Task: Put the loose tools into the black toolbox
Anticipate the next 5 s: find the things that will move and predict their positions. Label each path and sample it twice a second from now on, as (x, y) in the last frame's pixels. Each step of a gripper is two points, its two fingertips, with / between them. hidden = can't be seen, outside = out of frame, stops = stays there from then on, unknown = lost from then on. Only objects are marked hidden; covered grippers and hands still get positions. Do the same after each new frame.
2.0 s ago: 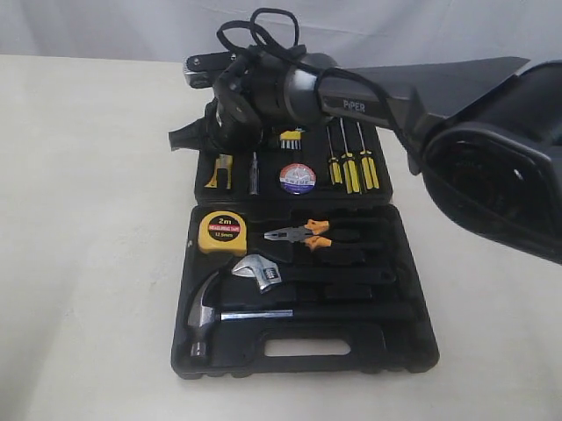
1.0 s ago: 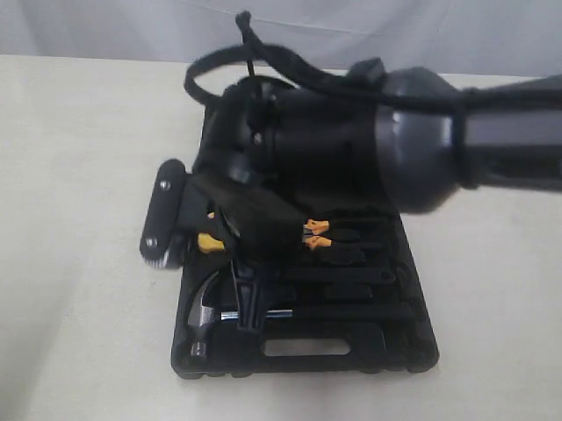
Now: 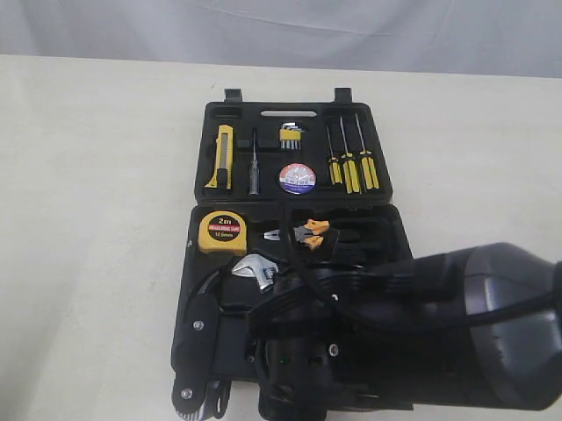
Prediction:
black toolbox: (300, 240) (300, 237) (291, 256) (280, 281) (304, 246) (395, 193) (403, 191) (391, 201) (379, 210) (379, 214) (383, 214)
robot's right gripper: (285, 395)/(290, 340) (285, 398)/(288, 347) (278, 377)/(278, 356) outside (203, 276)/(211, 257) (345, 103)/(355, 96) (370, 74)/(380, 70) (437, 179)/(448, 178) (416, 190)/(427, 189) (418, 175)/(454, 172) (461, 108)/(474, 108)

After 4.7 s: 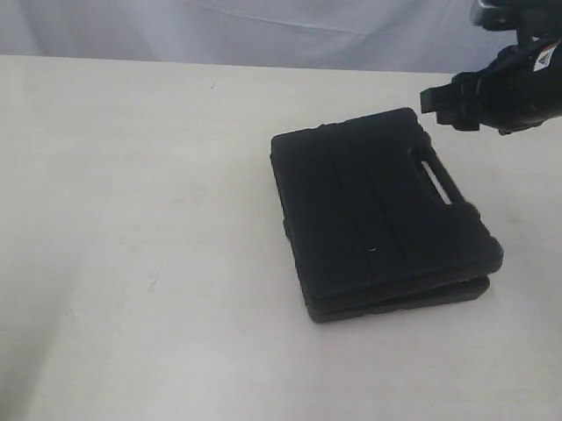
robot's right gripper: (438, 116)/(478, 113) (468, 108)/(468, 108) (448, 35)/(448, 35) outside outside outside outside outside outside outside outside

